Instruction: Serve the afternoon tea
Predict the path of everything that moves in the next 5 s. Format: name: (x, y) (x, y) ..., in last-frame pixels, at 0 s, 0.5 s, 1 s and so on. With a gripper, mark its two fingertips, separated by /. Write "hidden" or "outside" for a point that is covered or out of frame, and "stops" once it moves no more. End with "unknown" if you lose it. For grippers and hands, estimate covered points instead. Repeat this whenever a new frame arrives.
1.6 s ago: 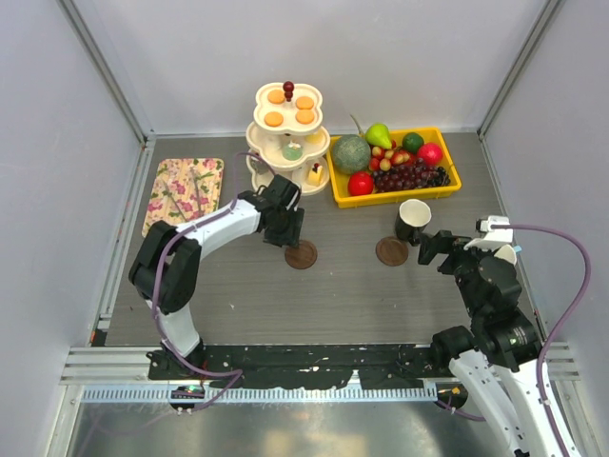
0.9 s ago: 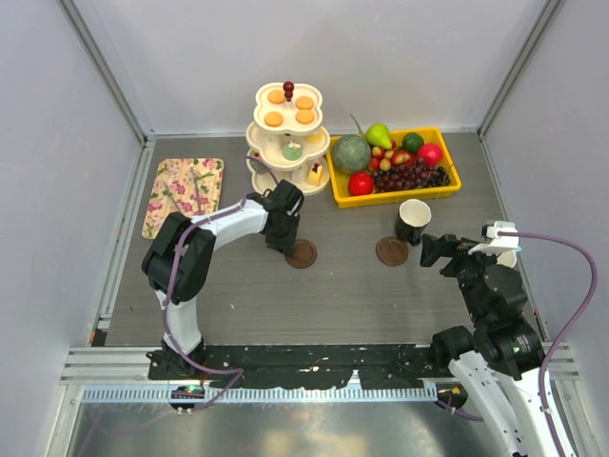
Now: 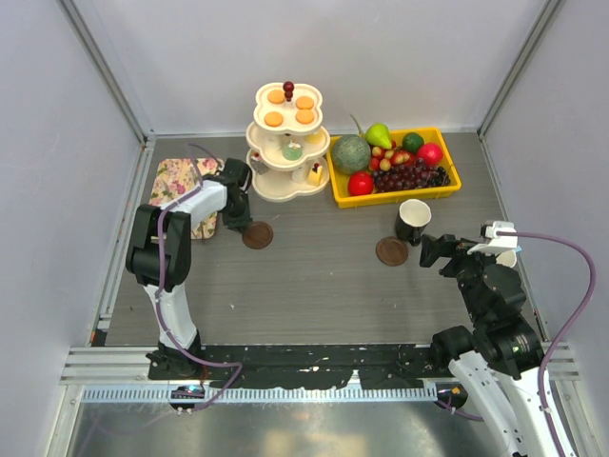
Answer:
round wooden coaster: (392, 251) (392, 251) (392, 251) (389, 251) (383, 251) (377, 250) (360, 250) (351, 250) (343, 249) (332, 240) (320, 231)
robot's left gripper: (242, 231)/(244, 231) (242, 228)/(252, 226) (210, 200)/(241, 196) (152, 214)/(193, 209) (148, 225)/(189, 219) stops
robot's right gripper: (424, 235)/(460, 238) (411, 238)/(446, 239) (376, 253)/(401, 251) (367, 244)/(385, 243) (368, 251)/(382, 250) (356, 250)/(366, 249) (321, 229)/(332, 227) (355, 245)/(369, 245) (351, 247)/(360, 247) (335, 231)/(339, 231) (329, 223)/(332, 223)

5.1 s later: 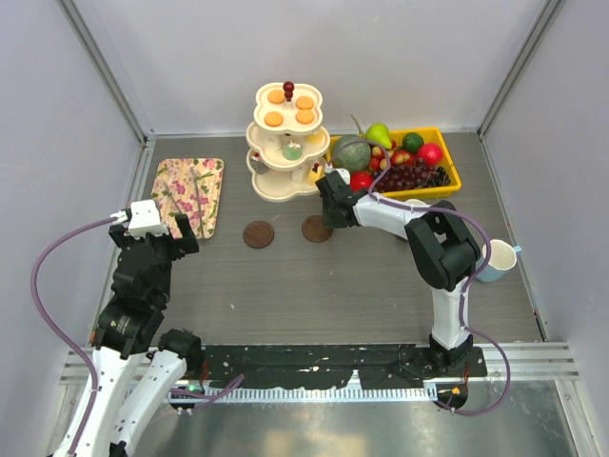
dark mug with white interior: (412, 221) (412, 221) (412, 221) (412, 221) (412, 221) (412, 221) (412, 221) (411, 221) (411, 220) (401, 217) (342, 208)
robot's right gripper: (329, 224)/(332, 224) (330, 236)/(333, 236) (331, 235)/(333, 235) (329, 232)/(331, 232) (338, 197)/(366, 195) (414, 214)/(445, 222) (411, 226)/(437, 235) (408, 225)/(433, 233) (402, 236)/(420, 241) (405, 241)/(410, 242) (360, 219)/(366, 218)

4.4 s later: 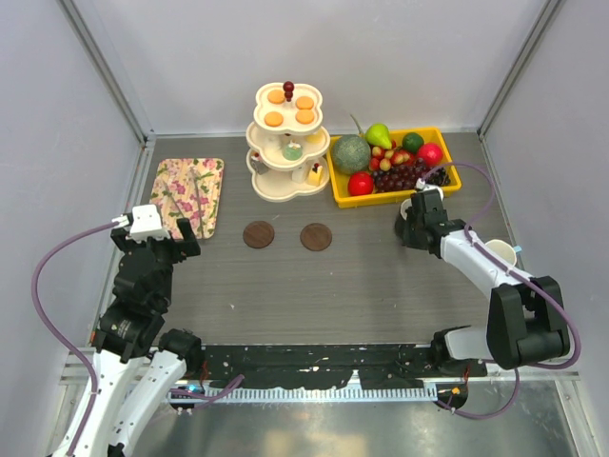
dark mug with white interior: (412, 219) (353, 210) (294, 201) (257, 216) (257, 222) stops
robot's right gripper: (406, 240)/(411, 241) (375, 227)/(381, 226) (302, 222)/(307, 219) (268, 233)/(273, 230) (268, 238)/(273, 235) (267, 240)/(271, 237) (265, 241)/(270, 238) (256, 242)/(268, 234) (256, 246)/(269, 238) (250, 247)/(265, 239) (262, 225)/(292, 210)

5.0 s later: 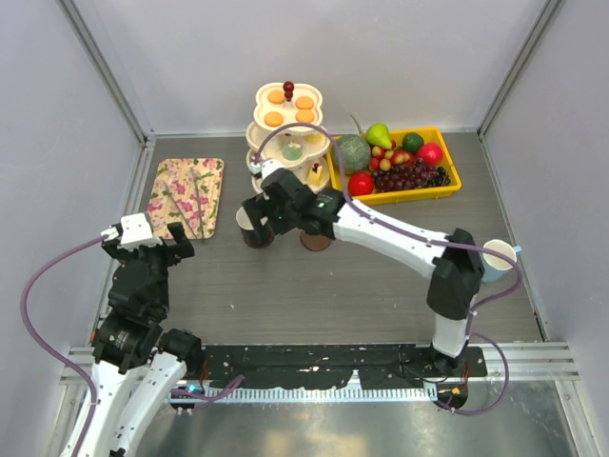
light blue mug: (495, 261) (495, 261) (495, 261) (494, 262) (487, 263) (454, 256) (388, 239) (383, 240) (382, 238) (379, 239) (374, 237)
robot's right gripper: (259, 228)/(288, 212) (391, 209)/(427, 210) (458, 234)/(492, 251) (457, 237)/(486, 254) (474, 248)/(479, 252) (442, 240)/(444, 241) (371, 226)/(374, 227) (346, 222)/(359, 224) (354, 227)/(380, 221) (368, 244)/(387, 224) (373, 252)/(381, 241)

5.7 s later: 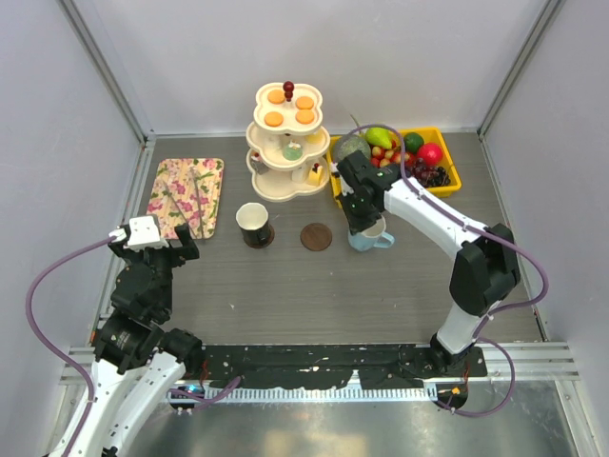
light blue mug: (368, 233) (341, 225) (326, 224) (321, 224) (318, 226) (318, 226) (317, 225) (317, 225) (319, 224) stops
robot's right gripper: (353, 232)/(355, 231) (309, 217)/(311, 217) (309, 220)/(310, 220) (305, 225)/(307, 225) (292, 227)/(308, 223) (300, 220)/(326, 209) (330, 237)/(350, 224) (325, 238)/(338, 229) (328, 240)/(333, 237) stops

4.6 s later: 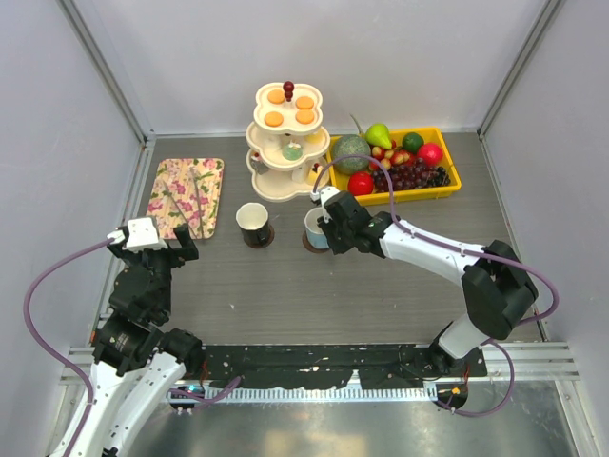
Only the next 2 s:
robot's left gripper: (144, 229)/(185, 223) (144, 229)/(185, 223) (144, 229)/(185, 223) (134, 234)/(176, 224) (120, 239)/(161, 224)
robot's right gripper: (331, 244)/(335, 241) (328, 243)/(333, 241) (321, 236)/(349, 224) (417, 198)/(455, 203) (461, 214)/(503, 225)

